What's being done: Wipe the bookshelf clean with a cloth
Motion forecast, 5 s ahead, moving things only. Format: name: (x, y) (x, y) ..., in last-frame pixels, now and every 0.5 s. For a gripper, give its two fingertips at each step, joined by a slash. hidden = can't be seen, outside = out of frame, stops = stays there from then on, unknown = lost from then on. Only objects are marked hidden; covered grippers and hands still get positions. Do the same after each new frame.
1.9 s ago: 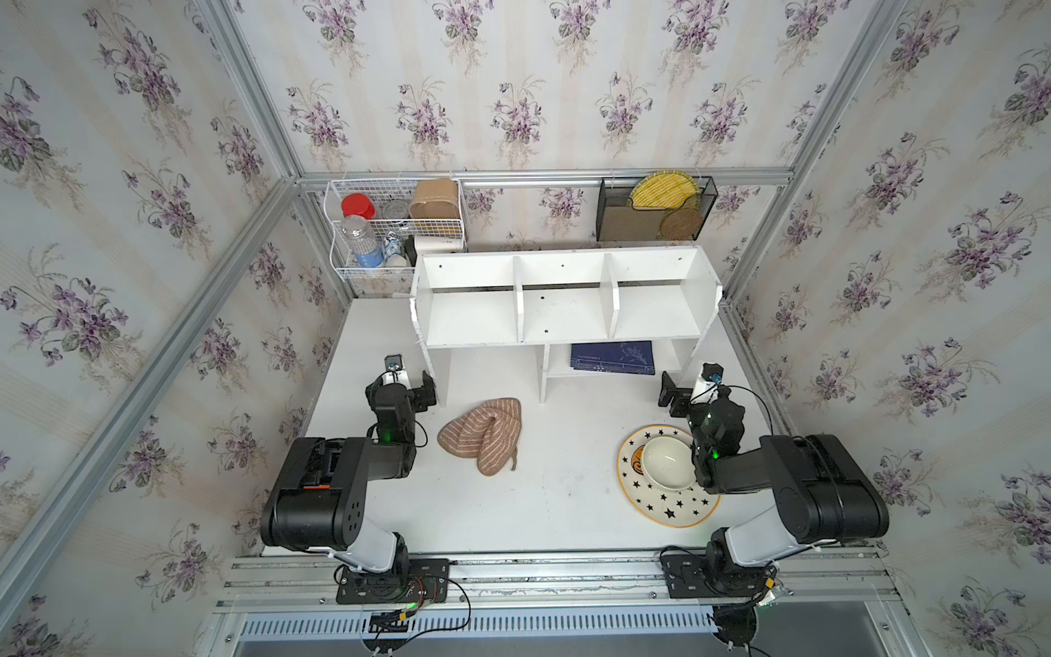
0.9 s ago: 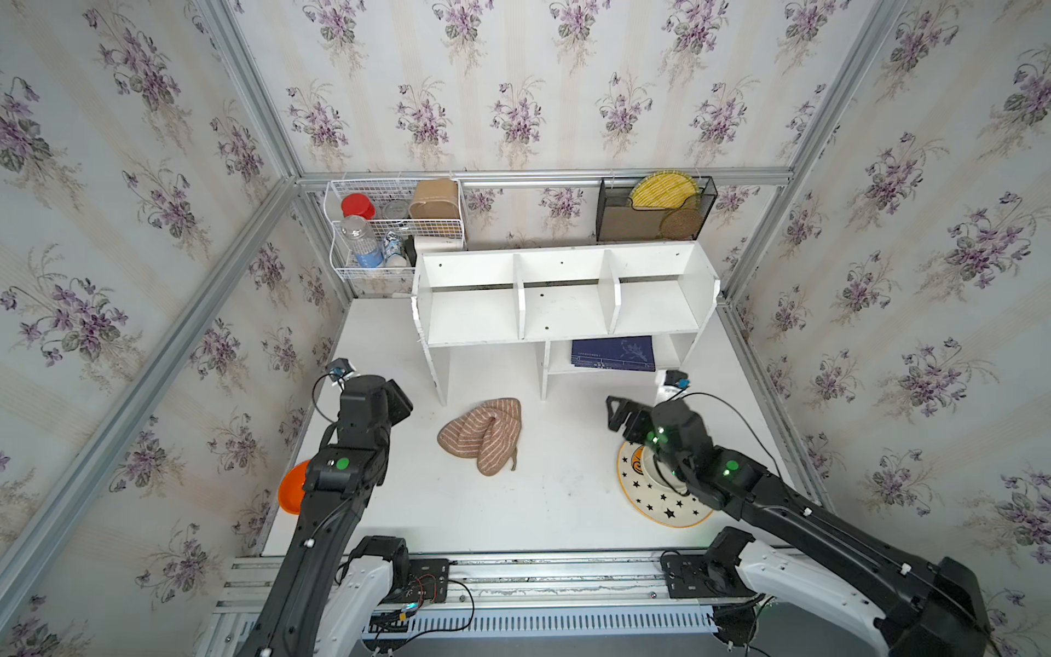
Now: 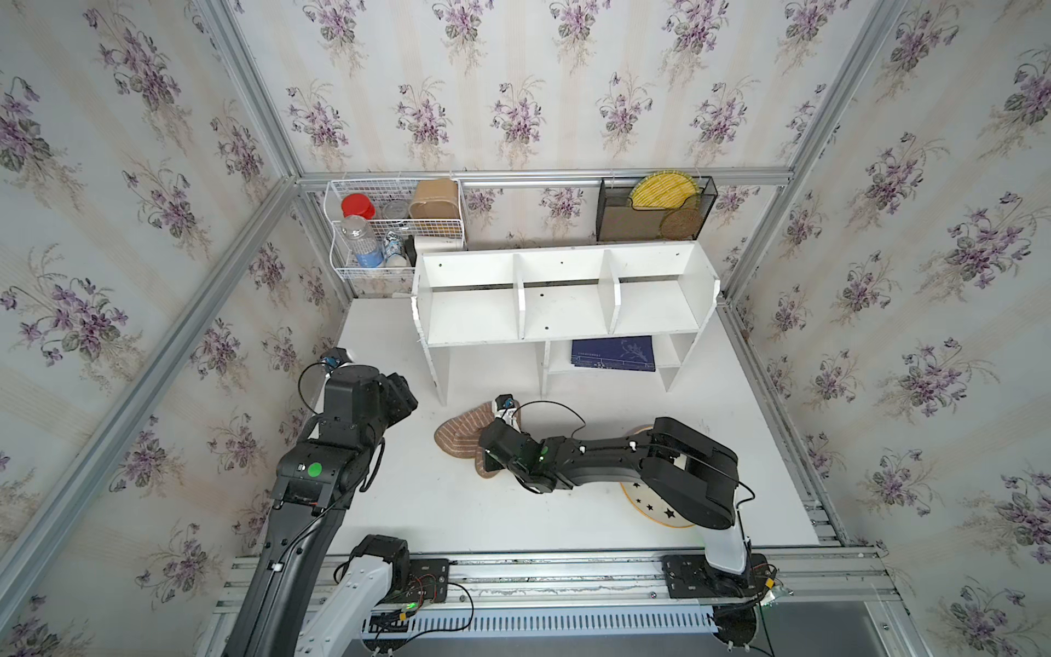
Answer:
pink striped cloth: (479, 435) (513, 391) (525, 396) (527, 382) (534, 392) (584, 396) (637, 393) (631, 397) (621, 384) (620, 384) (583, 374)
robot's left gripper: (373, 398)/(405, 380) (405, 337)/(436, 326) (417, 326)/(438, 320) (418, 329)/(429, 326) (427, 325)/(428, 325) (427, 328)/(428, 328) (428, 332)/(429, 331) stops
robot's right gripper: (489, 440)/(493, 439) (527, 384)/(529, 384) (538, 390)/(539, 390) (538, 352)/(540, 352) (543, 394)/(545, 394) (642, 371)/(644, 372) (661, 373)/(663, 373) (648, 387)/(650, 387) (639, 365)/(641, 366) (644, 361)/(645, 361) (578, 370)/(580, 370)

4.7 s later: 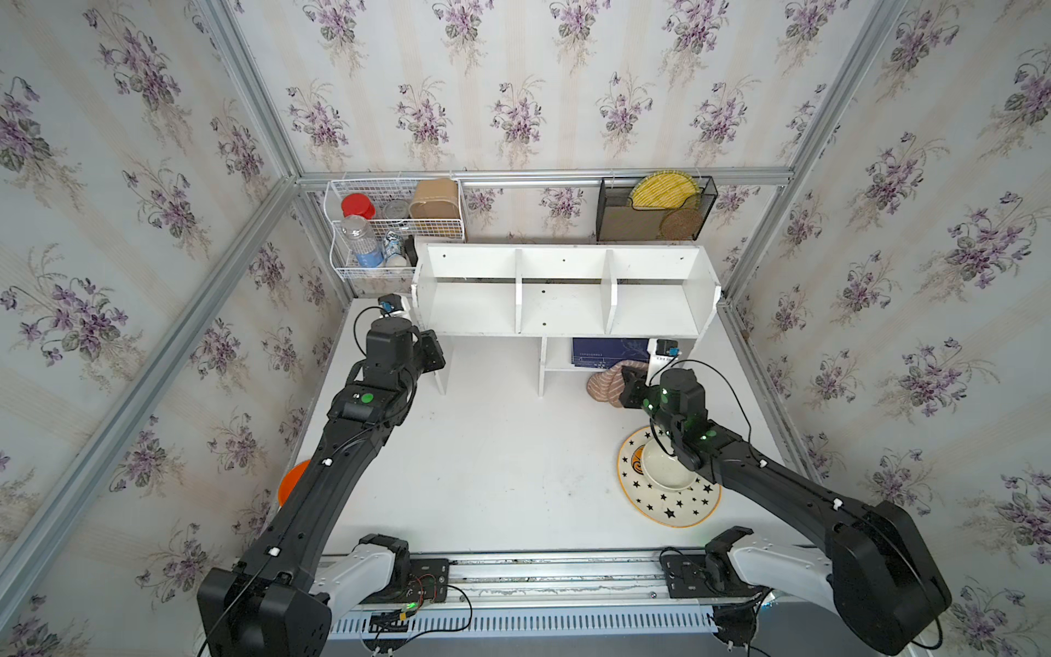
pink striped cloth: (619, 384) (558, 366) (578, 345) (621, 352) (616, 367) (657, 390) (661, 370) (650, 386) (634, 360) (539, 362) (512, 363)
robot's right gripper: (624, 369)/(625, 369) (578, 349)/(579, 349) (615, 319)/(617, 319) (640, 326)/(642, 327) (681, 321)/(683, 322) (682, 380)/(684, 381) (694, 338)/(696, 339) (680, 381)/(682, 381) (662, 335)/(664, 336) (534, 340)/(536, 339) (540, 338)/(542, 338)

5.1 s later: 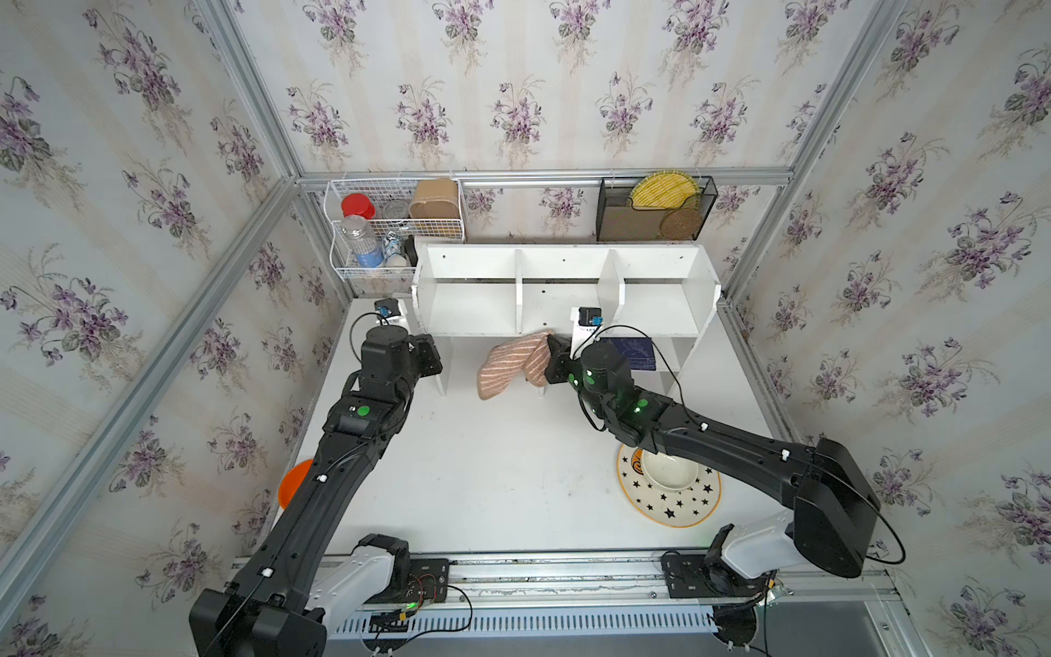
pink striped cloth: (516, 363) (498, 390) (493, 433) (511, 443) (514, 443) (489, 424) (456, 394) (432, 375) (441, 385) (483, 379) (425, 380)
robot's left gripper: (423, 337)/(424, 337) (421, 336)/(422, 336) (389, 363)/(421, 351) (460, 423)/(496, 417) (524, 427)/(555, 428) (516, 440)/(519, 440) (444, 369)/(446, 368) (426, 359)/(428, 358) (423, 360)/(425, 359) (496, 351)/(498, 351) (401, 363)/(403, 362)
robot's right gripper: (548, 338)/(550, 338) (500, 354)/(502, 353) (499, 421)/(512, 416) (613, 346)/(650, 354) (682, 294)/(719, 314) (685, 313)/(711, 324) (693, 319)/(697, 319) (689, 320)/(696, 320) (688, 325)/(695, 325) (690, 324)/(696, 325) (696, 327)/(704, 328)

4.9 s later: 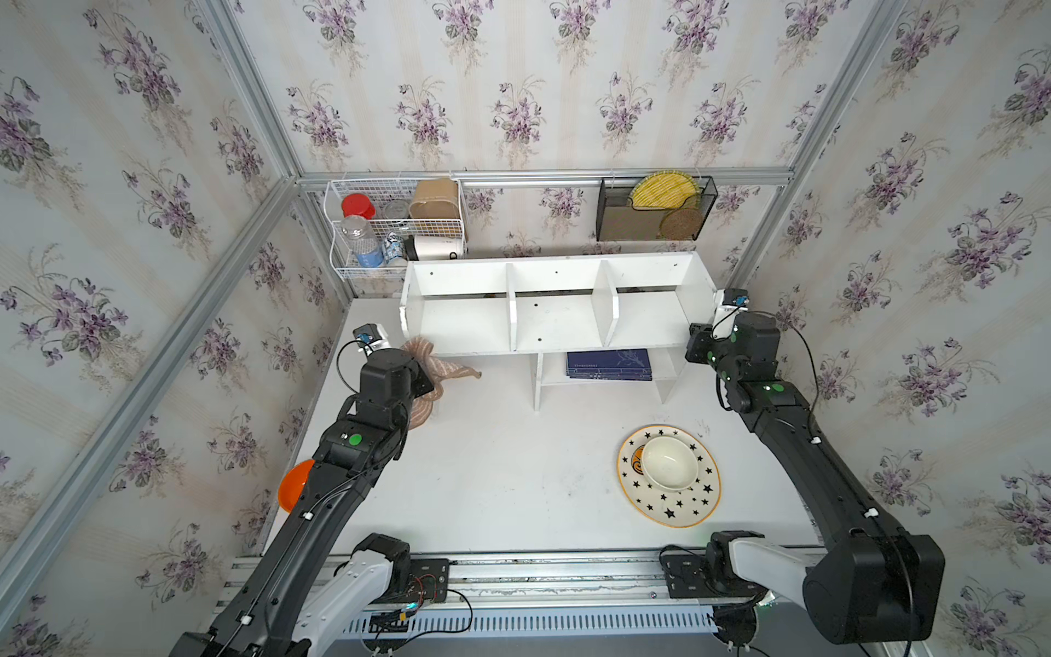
pink striped cloth: (422, 379) (444, 386) (482, 372) (425, 342) (465, 319) (453, 315) (456, 316) (453, 316) (452, 311) (448, 307) (460, 297)
robot's left gripper: (406, 359)/(408, 358) (437, 360)/(439, 359) (494, 355)/(496, 355) (416, 319)/(419, 319) (460, 293)/(462, 292) (441, 291)/(443, 290) (471, 291)/(474, 290) (455, 292)/(457, 291) (445, 289)/(447, 289) (433, 283)/(435, 282) (449, 275)/(452, 275)
robot's right gripper: (694, 327)/(702, 328) (691, 319)/(700, 321) (686, 317)/(695, 319) (686, 319)/(694, 321) (685, 320)/(694, 322) (681, 319)/(689, 320) (676, 319)/(685, 320) (675, 318)/(684, 319) (673, 317)/(682, 317) (667, 307)/(694, 311) (677, 275)/(718, 279)

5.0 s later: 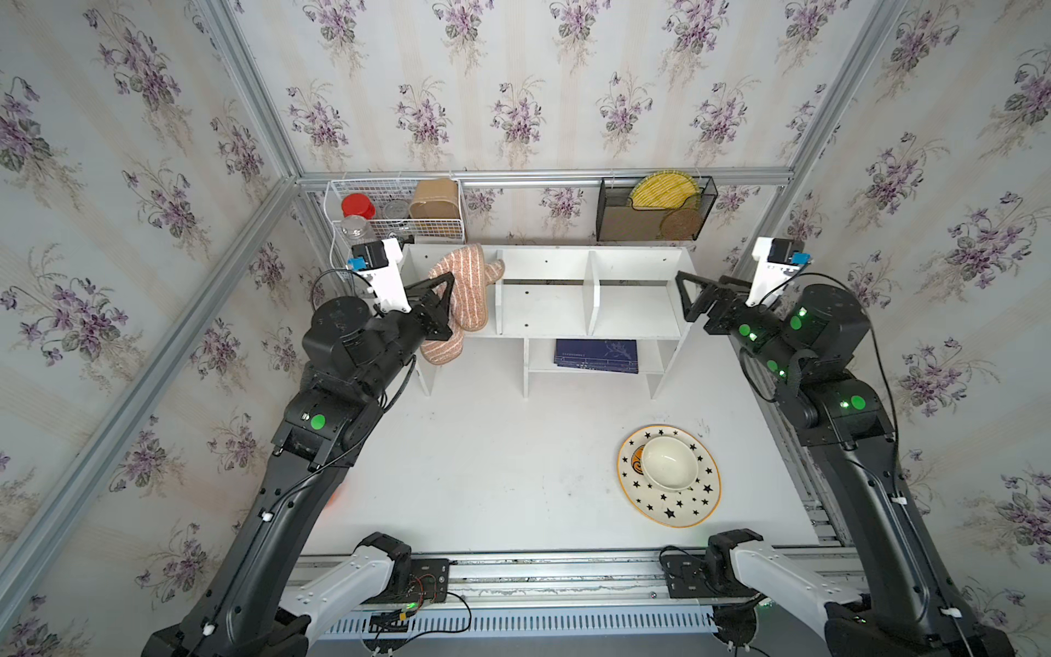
pink striped cloth: (460, 297) (506, 291) (521, 291) (524, 296) (534, 293) (570, 275) (553, 290) (547, 307) stops
robot's left gripper: (449, 275)/(452, 275) (490, 274)/(491, 275) (501, 277)/(502, 277) (508, 285)/(508, 286) (512, 286)/(517, 290) (423, 282)/(457, 275) (361, 327)/(397, 308) (402, 316)/(408, 314) (401, 324)/(407, 323) (409, 312)/(415, 311) (408, 315)/(414, 313)
robot's right gripper: (677, 275)/(718, 279) (541, 337)/(561, 320) (537, 329)/(538, 312) (525, 295)/(532, 286) (528, 285)/(529, 285) (573, 247)/(575, 247) (539, 271)/(541, 271) (531, 306)/(534, 306) stops

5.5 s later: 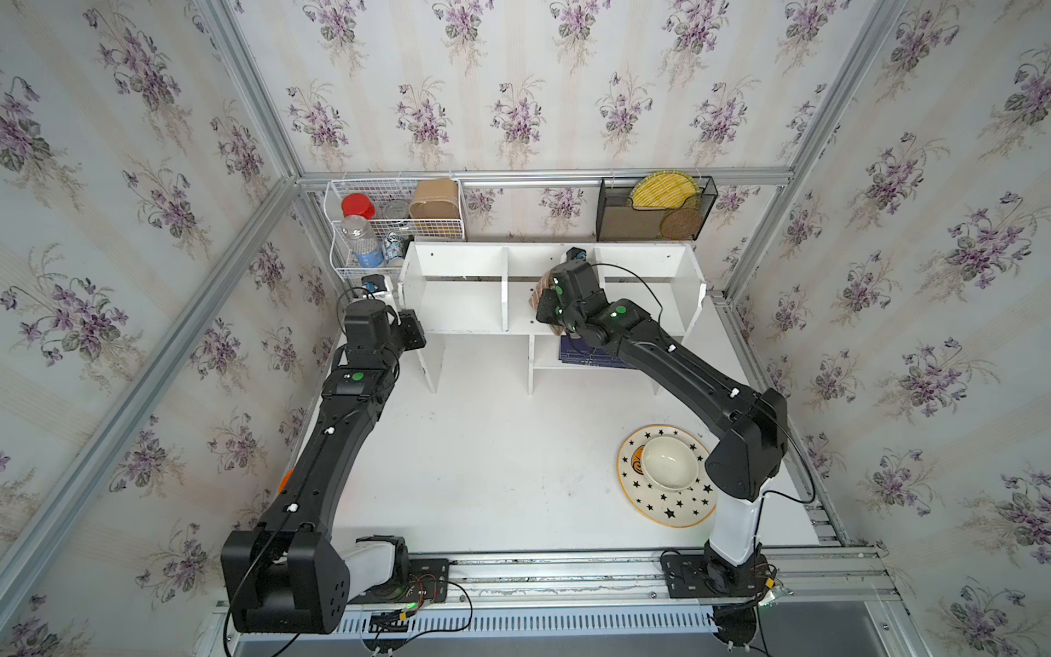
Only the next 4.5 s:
pink striped cloth: (557, 302) (552, 304) (547, 304) (557, 301) (601, 269) (621, 264) (625, 276) (629, 289) (629, 294) (649, 295)
robot's right gripper: (546, 300)/(548, 301) (543, 302)/(545, 302) (538, 303)/(541, 304) (547, 295)/(550, 296) (573, 259)/(576, 259) (647, 275)/(650, 276) (629, 300)/(631, 300) (627, 297)/(629, 298) (619, 295)/(621, 296) (637, 296)/(639, 297)

